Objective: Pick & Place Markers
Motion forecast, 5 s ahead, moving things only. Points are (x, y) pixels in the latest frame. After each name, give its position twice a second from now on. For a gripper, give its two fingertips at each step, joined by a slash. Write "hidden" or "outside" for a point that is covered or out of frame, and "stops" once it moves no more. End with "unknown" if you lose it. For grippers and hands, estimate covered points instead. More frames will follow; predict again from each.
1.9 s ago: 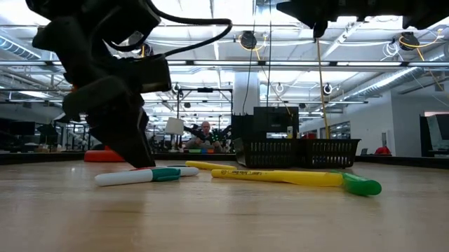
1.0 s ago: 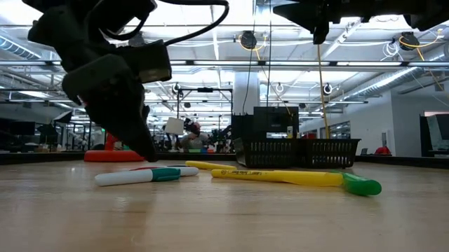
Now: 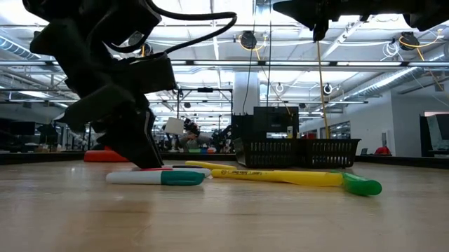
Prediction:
black-capped marker: (168, 168) (193, 107) (214, 51) (223, 21) (225, 20) (212, 132) (179, 166) (173, 167) (172, 168) (174, 120) (178, 49)
robot's left gripper: (149, 184)/(146, 188) (154, 166)/(154, 168) (216, 44)/(216, 43) (221, 17)/(219, 16) (223, 25)/(222, 24) (224, 24)/(223, 23) (204, 85)/(204, 85) (163, 143)/(148, 149) (168, 196)/(155, 202) (168, 171)/(165, 172) outside
robot's right gripper: outside/(274, 8) (273, 1)/(274, 14) (283, 61)/(290, 63) (253, 22)/(255, 33) (220, 7)/(226, 23) (221, 16)/(222, 18) (221, 58)/(223, 59) (215, 49)/(220, 53) (215, 49)/(220, 53) (219, 60)/(223, 62) (218, 76)/(226, 76)

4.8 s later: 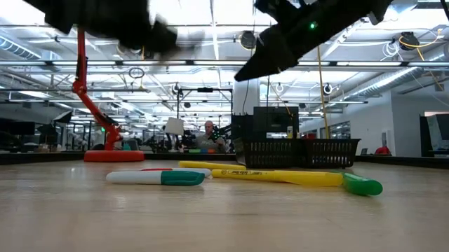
black-capped marker: (178, 49) hidden hidden hidden hidden hidden (203, 58) (263, 105) (290, 126) hidden hidden
robot's left gripper: (190, 49)/(187, 48) outside outside outside outside outside (189, 8)/outside (169, 77)/(173, 76) (167, 90)/(172, 85) (170, 88)/(173, 81) (156, 68)/(146, 56)
robot's right gripper: (235, 80)/(242, 76) (185, 16)/(194, 25) outside outside outside outside (195, 82)/(196, 82) (263, 116)/(265, 116) (288, 134)/(293, 133) (284, 127)/(293, 128) (246, 67)/(247, 76)

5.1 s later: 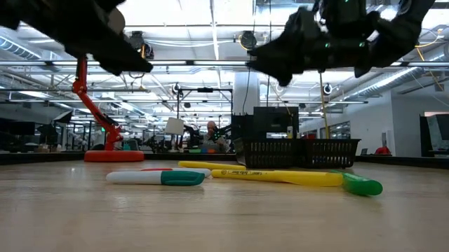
red-capped marker: (175, 173) (175, 173) (170, 173) (167, 174) (173, 172) (163, 169) (155, 168) (160, 169) (172, 121) (190, 47) (198, 20)
green-capped white marker: (156, 178) (156, 178) (150, 178) (147, 179) stops
robot's left gripper: (153, 66)/(141, 55) (192, 134)/(184, 141) (171, 164)/(165, 167) (169, 156)/(161, 152) (158, 171)/(152, 173) (160, 172)/(159, 178) (144, 173)/(141, 180) (145, 177)/(142, 183) (136, 171)/(135, 172) (192, 44)/(192, 44) (193, 31)/(192, 29)
robot's right gripper: (245, 57)/(245, 66) (255, 3)/(251, 17) (251, 18)/(250, 30) (251, 20)/(250, 31) (251, 20)/(250, 32) (251, 21)/(250, 33) (251, 22)/(250, 33) (251, 24)/(249, 35) (249, 37)/(250, 46) (254, 75)/(259, 77) (233, 28)/(237, 41)

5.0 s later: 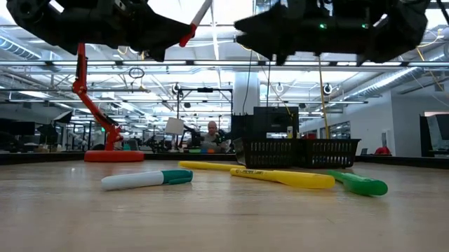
red-capped marker: (198, 20) (196, 22) (203, 51) (216, 79) (252, 104) (287, 129) hidden hidden hidden hidden hidden
green-capped white marker: (147, 179) (147, 179) (147, 179) (147, 179) (147, 179) (147, 179) (147, 179) (147, 179) (205, 184) (245, 187) (245, 187)
robot's left gripper: (193, 31)/(192, 29) (192, 32)/(191, 30) (192, 30)/(191, 28) (191, 69)/(188, 57) (191, 71)/(189, 59) (191, 71)/(190, 58) (184, 74)/(175, 54) (149, 143)/(131, 130) (148, 201)/(140, 193) (212, 158)/(182, 182) (245, 174)/(201, 198)
robot's right gripper: (233, 28)/(237, 41) (186, 12)/(194, 28) (188, 17)/(189, 18) (213, 81)/(214, 81) (283, 110)/(284, 110) (294, 124)/(297, 124) (279, 103)/(288, 106) (283, 39)/(289, 47) (292, 21)/(299, 27) (293, 19)/(300, 25) (289, 26)/(296, 33)

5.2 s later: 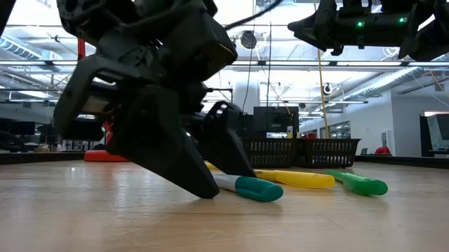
green-capped white marker: (245, 187) (245, 183) (233, 123) (219, 35) (215, 16) (213, 10) (217, 20) (219, 19) (226, 34) (252, 74) (296, 120)
robot's left gripper: (237, 201)/(193, 217) (203, 221)/(200, 222) (221, 128)/(218, 128) (216, 28)/(214, 26) (216, 21)/(214, 19) (213, 11)/(211, 9) (217, 22)/(215, 21) (217, 23)/(216, 21) (217, 23)/(216, 22) (219, 38)/(218, 37) (221, 44)/(220, 43)
robot's right gripper: (289, 28)/(295, 35) (289, 28)/(295, 35) (288, 32)/(294, 38) (278, 30)/(282, 39) (214, 4)/(218, 13) (227, 47)/(235, 52) (226, 5)/(225, 20) (215, 10)/(216, 17) (215, 14)/(216, 15) (247, 76)/(249, 76) (295, 116)/(297, 116)

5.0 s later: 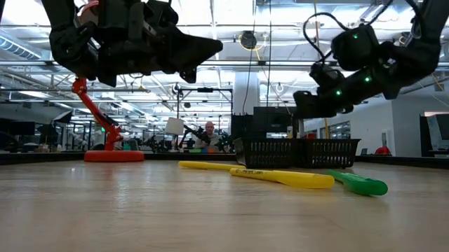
black plastic basket: (327, 153) (327, 153) (327, 153) (327, 153) (327, 153) (327, 153) (330, 152) (333, 152) stops
robot's left gripper: (221, 44)/(220, 43) (222, 46)/(221, 45) (222, 47)/(221, 45) (224, 71)/(223, 70) (223, 86)/(223, 86) (222, 89)/(222, 89) stops
robot's right gripper: (295, 116)/(297, 116) (295, 118)/(307, 118) (293, 118)/(305, 119) (294, 107)/(305, 109) (325, 143)/(333, 142) (327, 154)/(333, 152) (327, 155)/(330, 153) (337, 173)/(338, 171) (335, 174)/(338, 171) (334, 166)/(336, 164) (340, 161)/(343, 158)

